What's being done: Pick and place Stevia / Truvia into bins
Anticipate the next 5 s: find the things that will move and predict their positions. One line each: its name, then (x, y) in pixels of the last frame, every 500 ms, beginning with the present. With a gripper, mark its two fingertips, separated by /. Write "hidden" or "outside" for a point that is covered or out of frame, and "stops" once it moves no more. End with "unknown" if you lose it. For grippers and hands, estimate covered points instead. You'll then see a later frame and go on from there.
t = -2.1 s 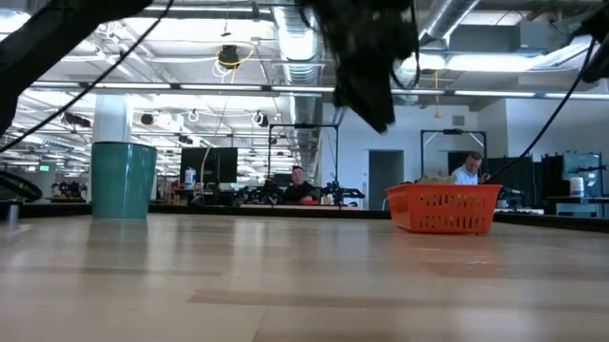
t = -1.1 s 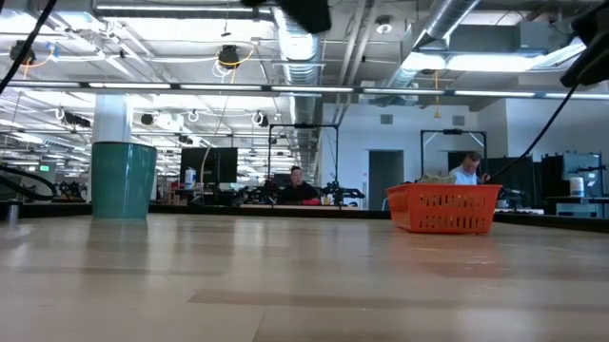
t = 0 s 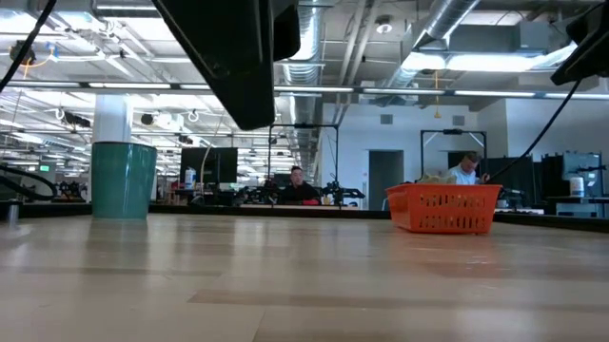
robot's left gripper: (266, 115)/(247, 66) (225, 89)/(175, 10) (283, 107)/(214, 69) (338, 315)/outside outside outside (419, 322)/(419, 323) (435, 280)/(435, 280) (440, 217)/(440, 217) (445, 168)/(445, 168) (484, 66)/(484, 66)
robot's right gripper: (568, 77)/(555, 81) (569, 75)/(556, 80) (570, 75)/(557, 80) (571, 76)/(556, 78) (570, 76)/(555, 79) (570, 78)/(555, 79) (575, 78)/(560, 81) (575, 78)/(560, 82) (574, 78)/(559, 82) (574, 79)/(559, 82) outside

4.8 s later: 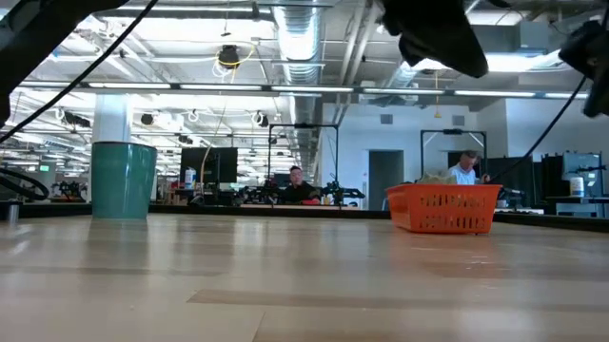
robot's left gripper: (487, 70)/(487, 70) (497, 41)/(497, 41) (527, 45)/(527, 45) (583, 32)/(583, 32) (587, 38)/(587, 38) outside outside outside outside outside outside
robot's right gripper: (603, 111)/(588, 113) outside (598, 107)/(598, 107) (557, 75)/(557, 75) (541, 53)/(541, 53) outside outside outside outside outside outside

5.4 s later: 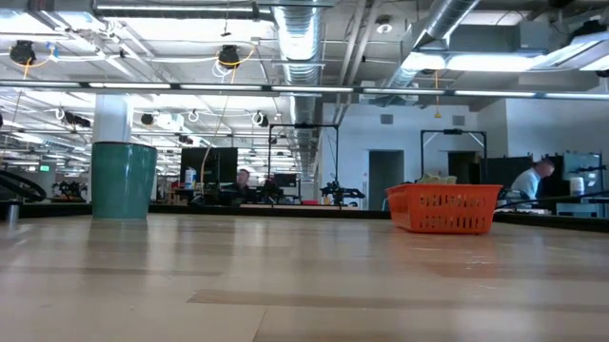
robot's left gripper: outside outside outside outside (150, 52)/(150, 52) (149, 69)/(149, 69) stops
robot's right gripper: outside outside outside outside (504, 61)/(504, 61) (502, 72)/(502, 72) stops

